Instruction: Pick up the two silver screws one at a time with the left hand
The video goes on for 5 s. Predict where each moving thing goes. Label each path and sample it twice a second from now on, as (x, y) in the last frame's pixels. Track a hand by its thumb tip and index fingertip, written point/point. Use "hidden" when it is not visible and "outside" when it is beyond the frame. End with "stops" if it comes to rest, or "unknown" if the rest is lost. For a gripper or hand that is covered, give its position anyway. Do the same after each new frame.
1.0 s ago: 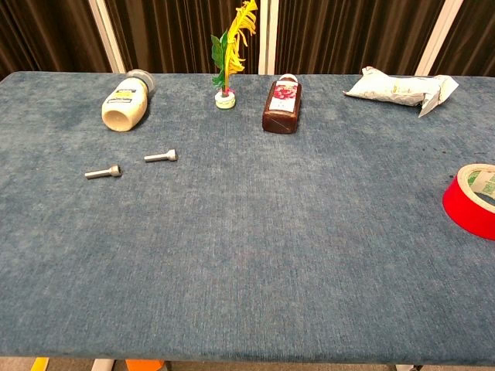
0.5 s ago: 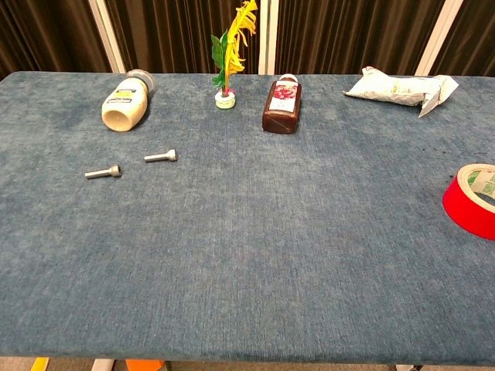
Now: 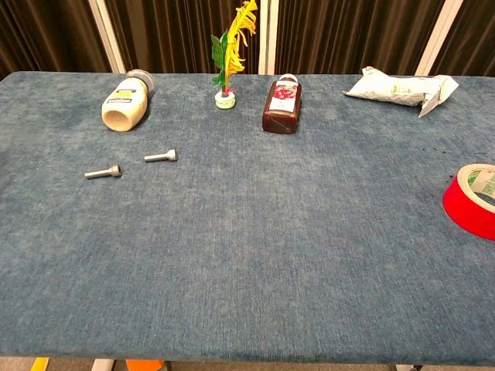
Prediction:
silver screw: (104, 172) (104, 172) (104, 172) (104, 173) (104, 172) (94, 162) (74, 145) (63, 142) (64, 146) stops
left robot hand: outside (68, 124)/(88, 86) (89, 174)/(98, 153) (93, 178)/(99, 164) (94, 179)/(97, 169) (82, 164)/(84, 155) (60, 144)/(65, 135) (50, 139)/(57, 131) (51, 144)/(62, 134) (64, 143)/(84, 128) (110, 140)/(126, 118)

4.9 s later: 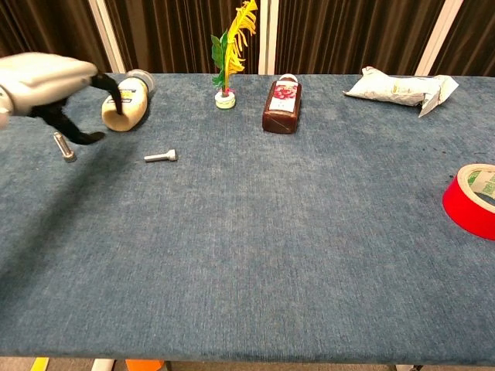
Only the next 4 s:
silver screw: (162, 156) (162, 156) (162, 156) (162, 156) (165, 157) (172, 161) (180, 159) (185, 156) (186, 155)
left robot hand: (103, 135)/(121, 113) (137, 158)/(145, 138) (143, 164)/(148, 150) (146, 163)/(149, 153) (147, 160)/(151, 151) (154, 157)/(158, 149) (166, 152)/(170, 145) (175, 147)/(179, 142) (176, 145)/(183, 141)

